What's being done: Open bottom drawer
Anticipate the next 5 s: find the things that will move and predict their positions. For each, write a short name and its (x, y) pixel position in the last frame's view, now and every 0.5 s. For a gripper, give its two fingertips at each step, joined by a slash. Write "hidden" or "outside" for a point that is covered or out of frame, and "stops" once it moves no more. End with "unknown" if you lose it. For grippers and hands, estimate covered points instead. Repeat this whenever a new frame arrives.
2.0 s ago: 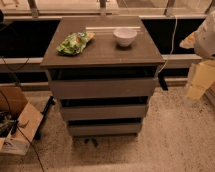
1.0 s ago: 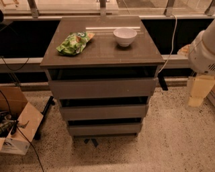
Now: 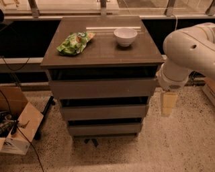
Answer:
robot gripper with yellow fingers: (156, 74)/(165, 116) (151, 82)/(158, 122) (145, 89)/(151, 128) (141, 94)/(146, 130) (141, 99)/(146, 133) (140, 106)/(146, 136) (141, 109)/(144, 136) (142, 107)/(144, 136) (142, 107)/(144, 136) (138, 111)/(140, 141) (131, 116)/(137, 143)

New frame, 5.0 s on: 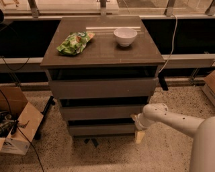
gray bottom drawer: (104, 126) (104, 126) (104, 126) (104, 126) (104, 126) (104, 126) (104, 126) (105, 127) (105, 131) stops
robot gripper with yellow fingers: (131, 116)/(137, 143) (130, 117)/(136, 145) (129, 119)/(135, 146) (130, 122)/(135, 148) (132, 122)/(135, 147) (131, 120)/(133, 144) (130, 121)/(131, 142) (130, 124)/(130, 138) (130, 131)/(130, 136) stops

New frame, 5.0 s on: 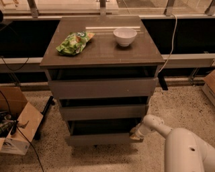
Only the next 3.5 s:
gray bottom drawer: (105, 132) (104, 133) (105, 134) (105, 134) (105, 135) (105, 136) (105, 140) (105, 142)
robot gripper with yellow fingers: (130, 132)/(130, 138) (134, 132)/(133, 147) (136, 127)/(134, 153) (133, 129)/(133, 155) (132, 133)/(132, 154) (132, 138)/(132, 153) (132, 145)/(132, 155) (133, 149)/(133, 162)

